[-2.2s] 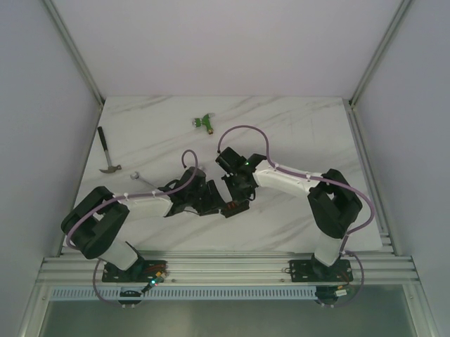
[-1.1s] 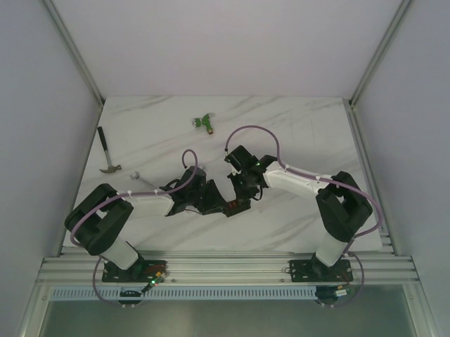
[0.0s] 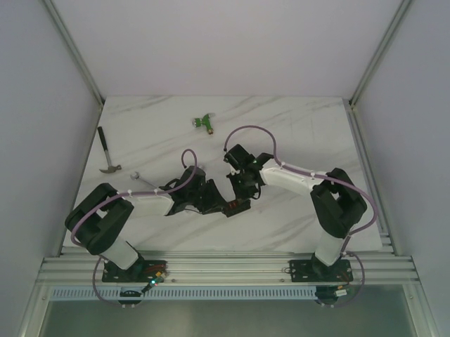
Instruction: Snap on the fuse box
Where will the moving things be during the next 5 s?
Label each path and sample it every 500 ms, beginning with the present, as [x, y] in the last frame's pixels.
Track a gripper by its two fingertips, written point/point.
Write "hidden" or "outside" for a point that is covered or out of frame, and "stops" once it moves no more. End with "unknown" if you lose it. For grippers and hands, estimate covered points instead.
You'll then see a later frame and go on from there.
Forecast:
robot's right gripper: [240, 203]/[240, 203] [233, 199]/[239, 197] [234, 193]/[236, 193] [237, 201]/[239, 201] [237, 200]/[239, 199] [237, 199]/[238, 199] [235, 197]/[237, 196] [235, 200]/[235, 199] [236, 201]/[236, 201] [237, 202]/[237, 202] [234, 200]/[234, 200]

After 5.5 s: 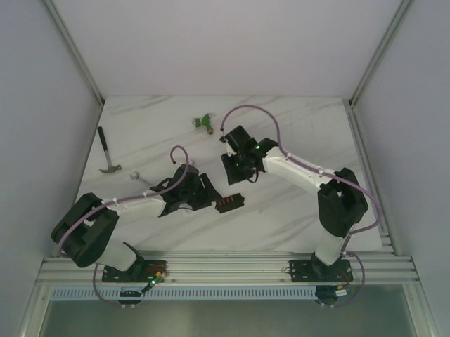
small orange fuse: hidden hidden [242, 174] [244, 174] [245, 173] [245, 173] [245, 174] [240, 165] [235, 167] hidden hidden
robot's left gripper: [211, 203]/[222, 198] [204, 197]/[220, 189] [203, 196]/[219, 188] [202, 197]/[219, 189] [202, 197]/[219, 189] [202, 198]/[219, 189] [205, 196]/[221, 188] [219, 179]/[232, 176] [229, 172]/[236, 171] [232, 170]/[235, 169] [233, 169]/[233, 169]
robot's right gripper: [230, 183]/[237, 180] [235, 168]/[248, 166] [238, 171]/[247, 170] [241, 174]/[247, 173] [244, 174]/[251, 173] [243, 173]/[250, 172] [244, 173]/[248, 173] [237, 161]/[242, 162] [233, 165]/[238, 166] stops

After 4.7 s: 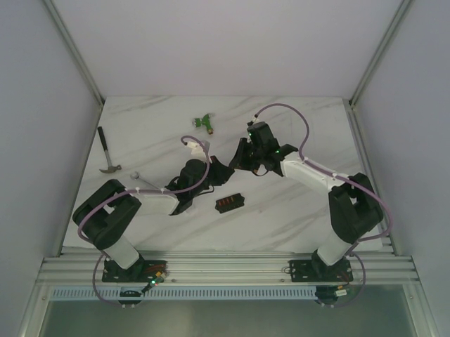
small orange fuse: hidden [233, 167] [236, 171] [240, 176] [242, 180] [243, 182] hidden hidden hidden [233, 197] [234, 199]
robot's left gripper: [233, 170]/[234, 169] [232, 168]/[232, 168] [234, 168]/[234, 168] [240, 174]/[240, 174] [241, 181]/[241, 181] [242, 183]/[242, 183] [242, 183]/[242, 183] [219, 179]/[226, 184] [210, 189]/[221, 189] [210, 198]/[221, 196] [212, 203]/[221, 201]
robot's right gripper: [230, 165]/[234, 166] [228, 163]/[236, 165] [245, 150]/[253, 146] [247, 171]/[250, 162] [244, 186]/[243, 177] [242, 183]/[242, 178] [242, 183]/[241, 181] [241, 179]/[241, 178] [241, 185]/[242, 185] [236, 192]/[238, 191] [235, 196]/[237, 196]

